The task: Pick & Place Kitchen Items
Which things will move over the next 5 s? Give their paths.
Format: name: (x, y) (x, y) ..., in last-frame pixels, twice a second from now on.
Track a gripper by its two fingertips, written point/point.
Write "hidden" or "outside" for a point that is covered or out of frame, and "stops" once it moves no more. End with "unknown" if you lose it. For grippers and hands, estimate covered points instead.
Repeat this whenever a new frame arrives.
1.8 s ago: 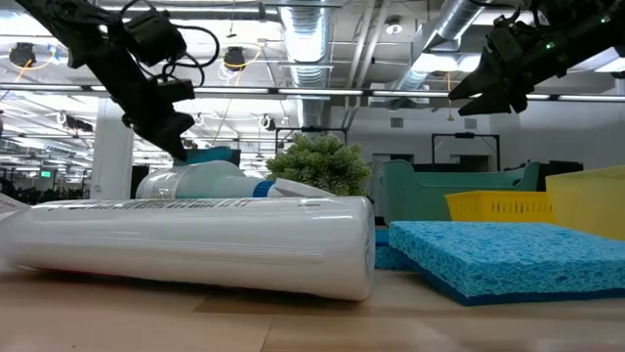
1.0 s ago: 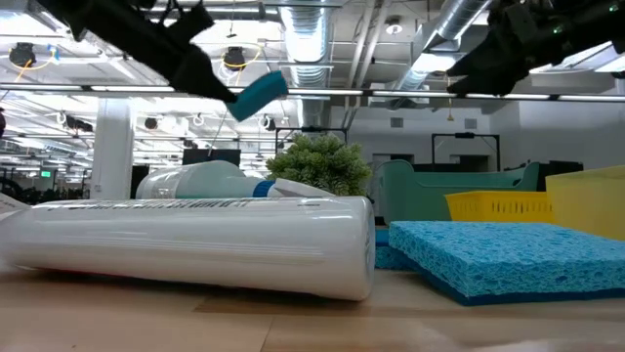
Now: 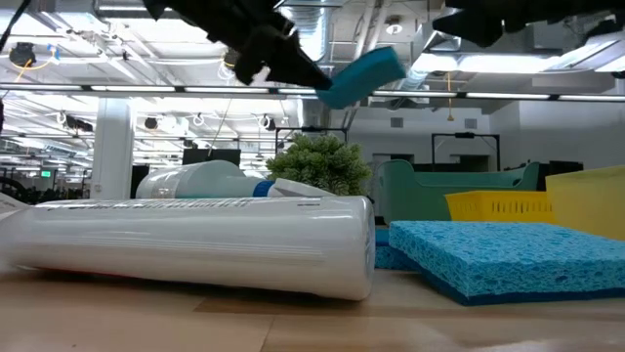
blue sponge: (360, 78) (374, 88) (377, 54) (374, 61) (372, 66) (375, 64) (375, 64) (375, 68) (396, 71) (443, 90) (478, 129)
robot's left gripper: (331, 85)/(331, 85) (346, 86)/(346, 86) (349, 60)/(349, 61) (337, 72)/(337, 72) (344, 72)/(345, 72) (348, 70)/(348, 70) (345, 71)/(345, 72) (345, 72)/(346, 73) (339, 73)/(345, 83) (309, 45)/(317, 46) (256, 10)/(261, 6)
robot's right gripper: (445, 2)/(434, 25) (444, 10)/(442, 48) (428, 42)/(435, 73) (414, 34)/(418, 66) (401, 43)/(407, 73) (392, 38)/(397, 70) (395, 47)/(397, 60) (396, 61)/(396, 62) (418, 58)/(418, 58) (474, 83)/(474, 83) (500, 118)/(500, 118)

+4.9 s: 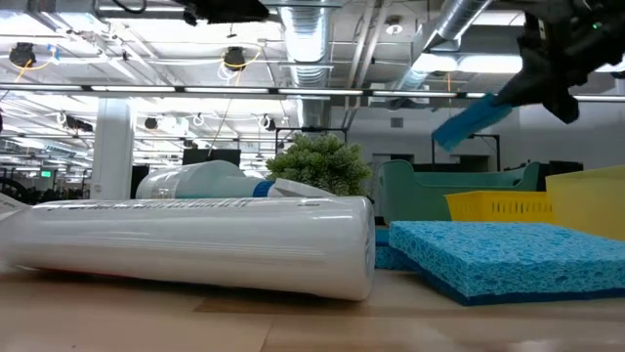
blue sponge: (473, 122) (499, 156) (508, 171) (516, 182) (518, 182) (520, 182) (517, 181) (519, 182) (521, 185) stops
robot's left gripper: (261, 18)/(267, 15) (256, 4)/(261, 1) stops
robot's right gripper: (494, 109)/(494, 110) (522, 145)/(522, 145) (533, 163)/(533, 163) (532, 168)/(532, 168) (535, 168)/(535, 169) (539, 169)/(539, 169) (535, 165)/(537, 170) (532, 164)/(536, 171) (527, 155)/(536, 175) (527, 157)/(538, 179) (529, 163)/(530, 166)

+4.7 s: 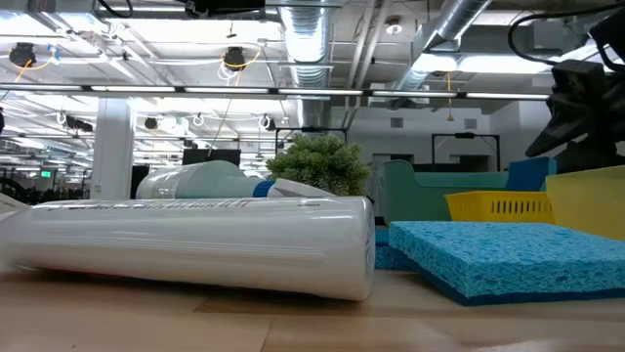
blue sponge: (524, 190) (520, 190) (500, 173) (490, 171) (489, 177) (491, 182) (493, 185) (492, 189) stops
robot's right gripper: (527, 159)/(535, 175) (528, 163)/(529, 164) (513, 142)/(513, 142) (504, 141)/(504, 141) (504, 147)/(504, 147) (504, 151)/(504, 151) (502, 145)/(506, 158) (496, 126)/(503, 151) (498, 89)/(496, 116) (449, 74)/(454, 95) (427, 110)/(437, 115)

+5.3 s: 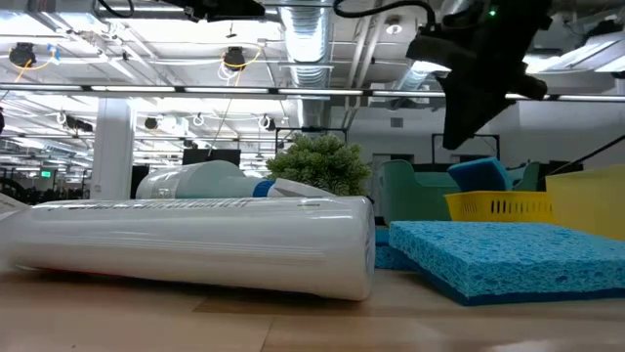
blue sponge: (490, 190) (490, 190) (490, 190) (490, 190) (490, 190) (503, 192) (519, 195) stops
robot's right gripper: (448, 148)/(448, 148) (441, 152)/(441, 152) (429, 159)/(429, 159) (430, 168)/(430, 168) (442, 171)/(442, 171) (502, 139)/(502, 139) (529, 160)/(529, 160) (535, 178)/(538, 177) (536, 174)/(536, 174) (545, 187)/(545, 187) (542, 183)/(542, 183)

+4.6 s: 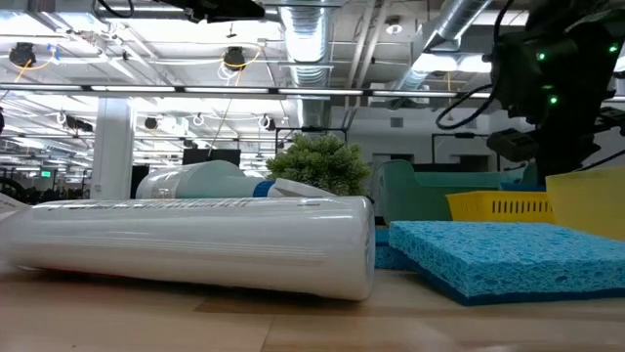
blue sponge: (522, 198) (521, 199) (519, 202) (517, 204) (515, 206) (515, 203) (515, 203) (517, 203) (514, 203) stops
yellow slotted basket: (510, 213) (507, 213) (508, 213) (509, 213) (507, 213) (497, 213) (497, 212) (501, 208) (506, 210) stops
robot's right gripper: (542, 187)/(543, 187) (537, 179)/(537, 179) (532, 185)/(532, 185) (534, 188)/(534, 188) (553, 193)/(554, 193) (545, 175)/(545, 175) (540, 197)/(540, 197) (551, 209)/(551, 209) (529, 193)/(529, 193) (512, 177)/(512, 177) (514, 179)/(523, 177)

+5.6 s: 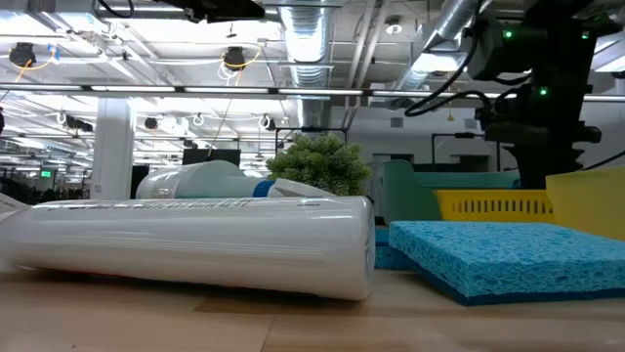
blue sponge: (508, 203) (494, 203) (491, 203) (490, 203) (489, 203) (488, 203) (492, 191) (492, 200) (492, 210) stops
yellow slotted basket: (504, 212) (489, 212) (487, 212) (487, 212) (486, 212) stops
robot's right gripper: (528, 201)/(533, 200) (510, 172)/(510, 172) (501, 152)/(501, 152) (494, 183)/(511, 184) (486, 186)/(498, 187) (491, 185)/(491, 185) (496, 156)/(496, 156) (510, 174)/(511, 174) (510, 182)/(527, 184) (525, 191)/(539, 189) (525, 193)/(537, 188)

